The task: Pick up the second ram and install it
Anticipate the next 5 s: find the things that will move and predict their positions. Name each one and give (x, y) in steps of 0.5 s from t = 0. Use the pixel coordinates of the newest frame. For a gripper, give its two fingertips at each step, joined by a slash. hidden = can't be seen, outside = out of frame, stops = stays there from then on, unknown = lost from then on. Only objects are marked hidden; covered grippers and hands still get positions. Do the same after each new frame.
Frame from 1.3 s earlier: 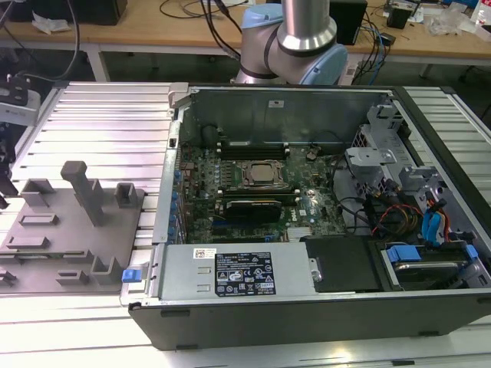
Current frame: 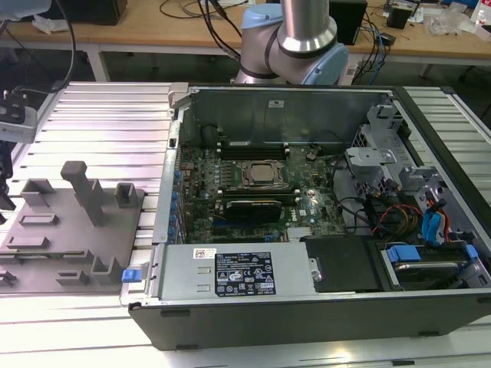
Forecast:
gripper: (1, 214)/outside (2, 216)/outside (3, 217)/outside (4, 219)/outside (6, 220)/outside (7, 223)/outside (11, 226)/(4, 238) (17, 228)/(10, 240) (22, 232)/(15, 244) (24, 234)/(17, 246) (26, 235)/(19, 247)

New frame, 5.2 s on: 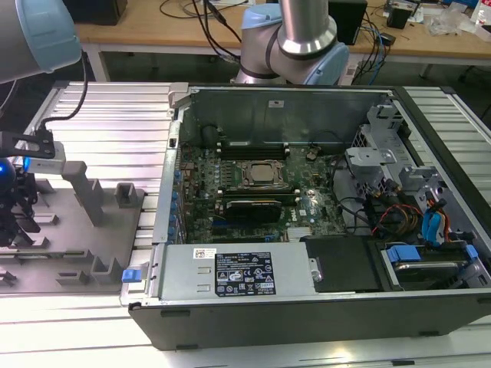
gripper: (27, 237)/(20, 249) (29, 241)/(22, 253) (30, 247)/(24, 259) (37, 252)/(31, 263) (39, 255)/(34, 266) (37, 258)/(35, 263) (37, 259)/(36, 261) (37, 259)/(36, 261) (36, 259)/(35, 261) (35, 257)/(34, 259) (32, 255)/(31, 257)

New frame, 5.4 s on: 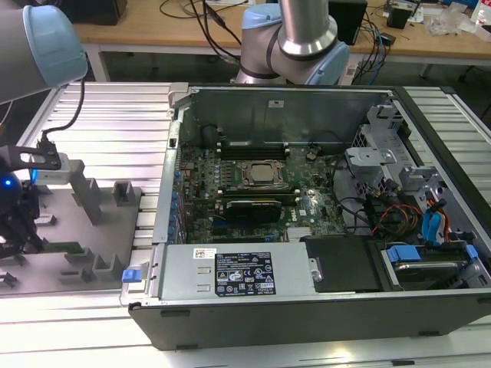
green RAM stick: (31, 248) (28, 244) (25, 240) (21, 235) (19, 232) (17, 230) (14, 227) (11, 224) (8, 220) (5, 216) (3, 210)
gripper: (30, 252)/(29, 255) (27, 249)/(26, 251) (23, 246)/(22, 248) (19, 241)/(18, 244) (15, 238)/(14, 240) (12, 235)/(11, 237) (8, 231)/(7, 234) (5, 228)/(4, 231) (1, 224)/outside outside outside

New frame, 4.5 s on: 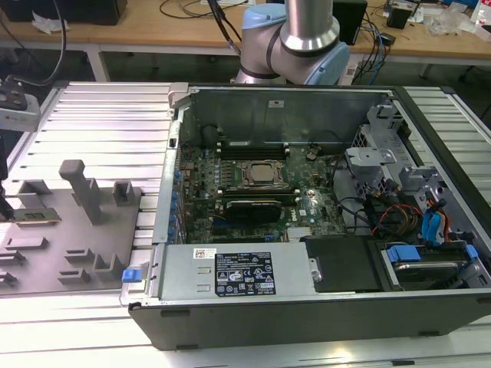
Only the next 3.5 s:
green RAM stick: (5, 216) (3, 210) (1, 204) (0, 196) (0, 185) (0, 173) (0, 162) (0, 150)

